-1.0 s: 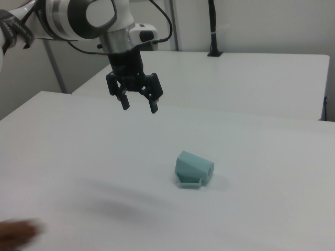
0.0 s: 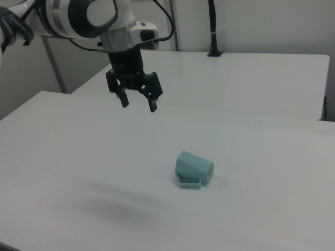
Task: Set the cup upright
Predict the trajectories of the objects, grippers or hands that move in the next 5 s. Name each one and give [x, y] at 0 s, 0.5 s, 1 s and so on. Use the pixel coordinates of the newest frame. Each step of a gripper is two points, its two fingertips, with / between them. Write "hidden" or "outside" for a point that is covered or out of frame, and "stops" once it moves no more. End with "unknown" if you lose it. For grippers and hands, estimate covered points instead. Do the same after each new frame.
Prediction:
teal hexagonal mug: [194, 169] [194, 169] [194, 169] [194, 169] [194, 169] [194, 169] [194, 169] [192, 166] [173, 152] [154, 139] [138, 145]
gripper: [152, 109]/[127, 105] [146, 106]/[125, 108] [151, 120]/[140, 132] [163, 135]/[156, 150] [179, 146]/[172, 163] [188, 151]/[181, 167] [192, 159]/[189, 164] [193, 158]/[192, 160] [195, 142]/[194, 142] [160, 133]/[160, 133] [140, 142]/[139, 142]

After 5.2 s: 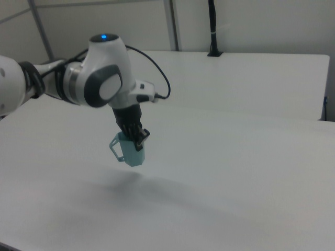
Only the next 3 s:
teal hexagonal mug: [130, 148] [133, 155] [136, 162] stops
gripper: [139, 149]/[138, 149] [144, 159]/[143, 158] [144, 164]/[143, 164] [147, 168]/[138, 160] [147, 149]/[130, 136] [149, 108]/[127, 100] [151, 110]/[125, 104]

